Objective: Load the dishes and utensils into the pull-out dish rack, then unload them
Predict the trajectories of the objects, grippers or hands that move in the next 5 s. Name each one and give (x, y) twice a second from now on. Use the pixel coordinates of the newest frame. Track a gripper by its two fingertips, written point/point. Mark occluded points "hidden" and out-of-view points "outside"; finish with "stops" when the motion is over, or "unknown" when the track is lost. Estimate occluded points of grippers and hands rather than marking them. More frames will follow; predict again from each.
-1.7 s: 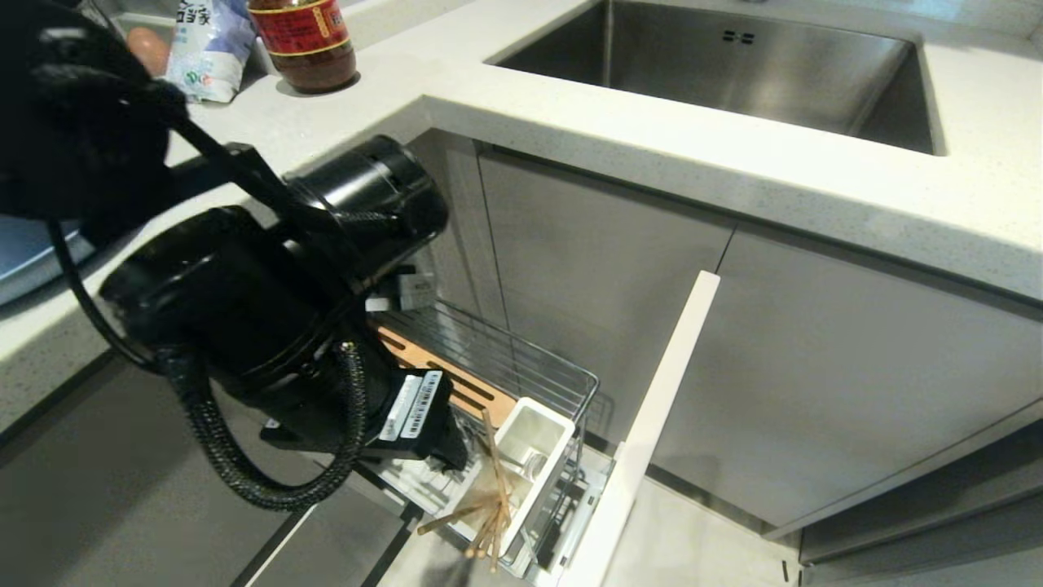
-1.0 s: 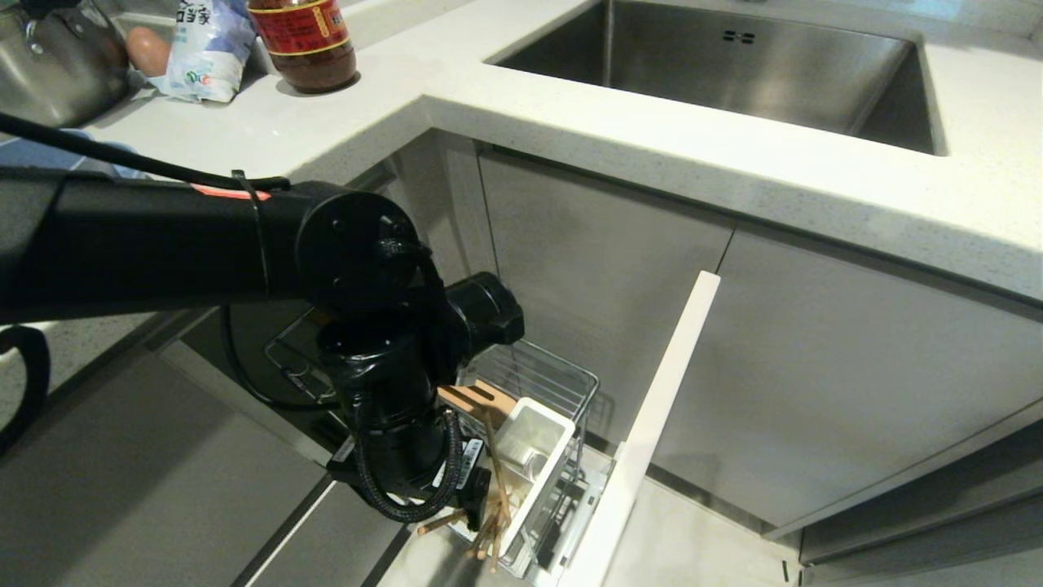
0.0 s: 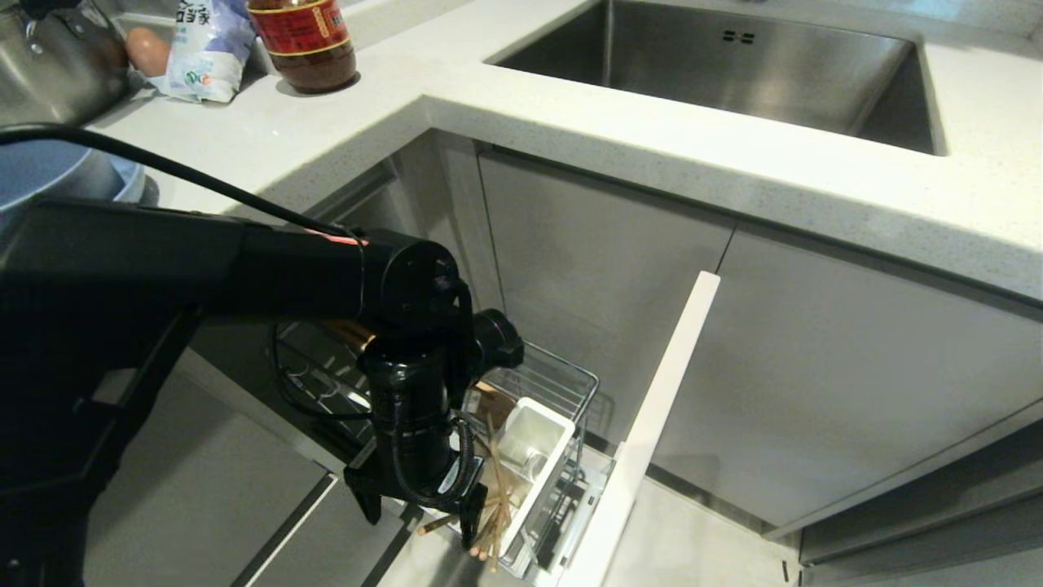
wooden chopstick: (464, 512) (464, 513) (454, 521) (433, 509) (364, 468) (238, 314) (46, 21) hidden hidden hidden hidden
robot's left gripper: (376, 521)/(464, 549) (436, 530)/(452, 534) (433, 539)/(438, 540) (401, 542)/(406, 543) (354, 498)/(359, 499) (138, 457)/(141, 459) outside outside outside outside outside

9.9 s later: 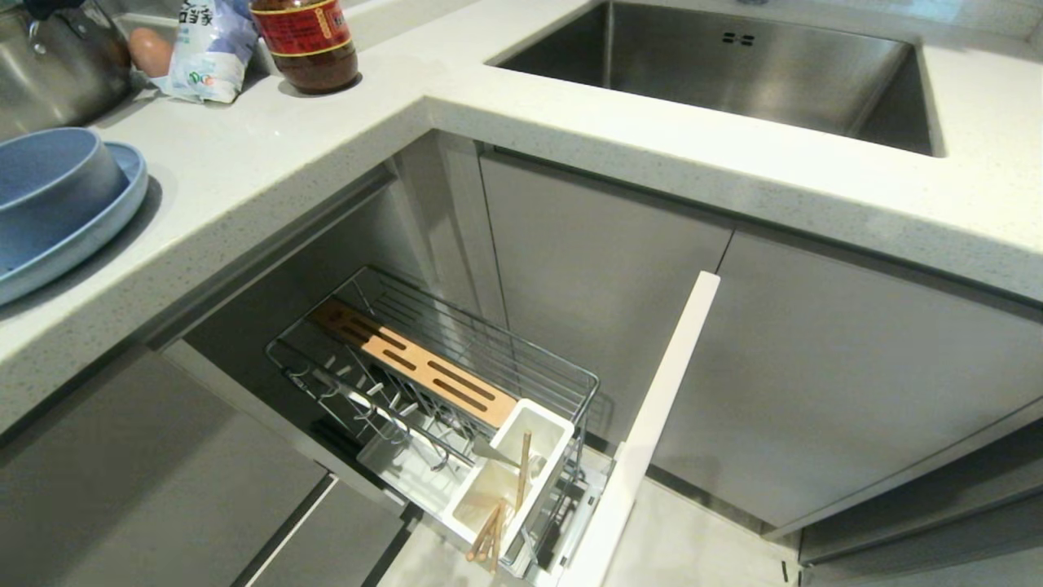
wooden chopstick: hidden hidden hidden (71, 265) (135, 279) (187, 295) (224, 310) (243, 320) stops
pull-out dish rack with grey front panel: (486, 427) (488, 435) (490, 443) (492, 451) (495, 463) (499, 475) (503, 486) stops
robot's left gripper: outside outside outside outside outside outside outside outside outside outside (186, 14)/(187, 12)

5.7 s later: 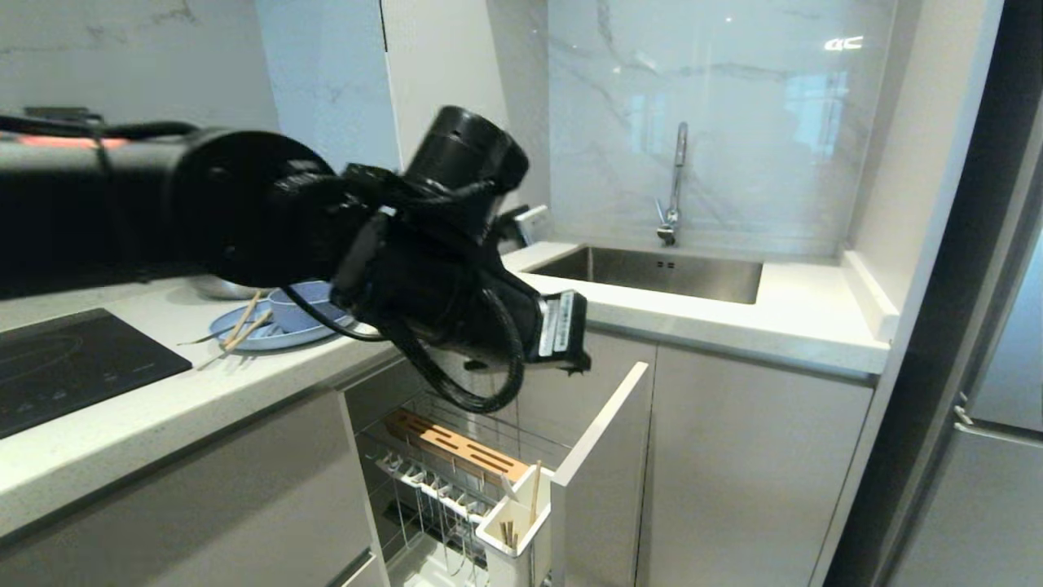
pull-out dish rack with grey front panel: (505, 492) (505, 492) (505, 492) (497, 489) (484, 485) (465, 478) (447, 470) (428, 463) (417, 459) stops
robot's left gripper: (579, 365)/(580, 365) (604, 431)/(606, 431) (602, 456)/(603, 456) (590, 449)/(591, 449) (548, 423)/(549, 423) (507, 411)/(508, 411) (463, 392)/(464, 393) (398, 373)/(400, 373) (407, 374)/(408, 375) (429, 356)/(430, 356) (326, 221)/(328, 221)

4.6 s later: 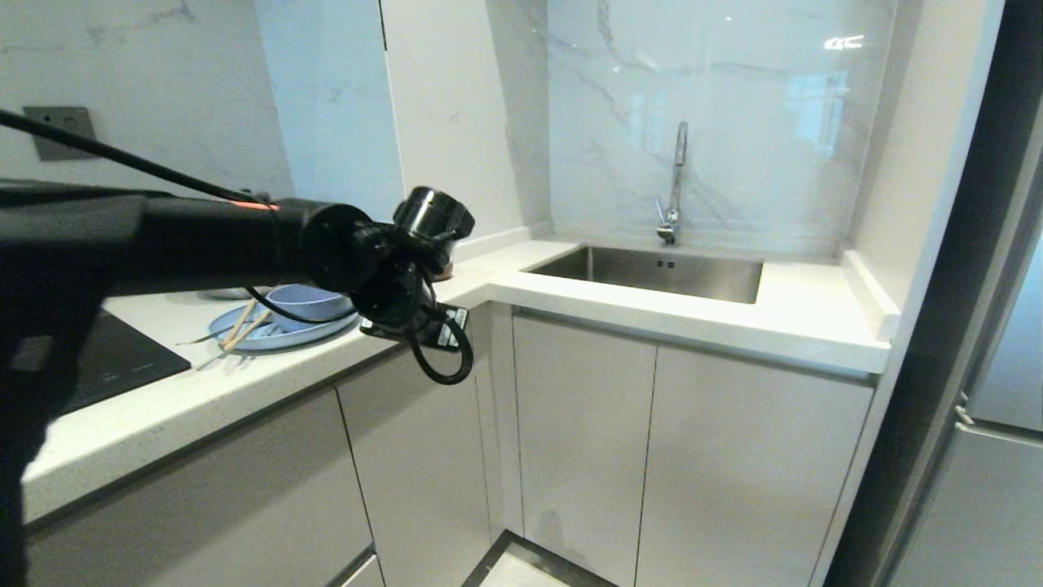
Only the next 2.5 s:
robot's left gripper: (425, 338)/(426, 338) (256, 183)/(258, 183) outside outside outside outside

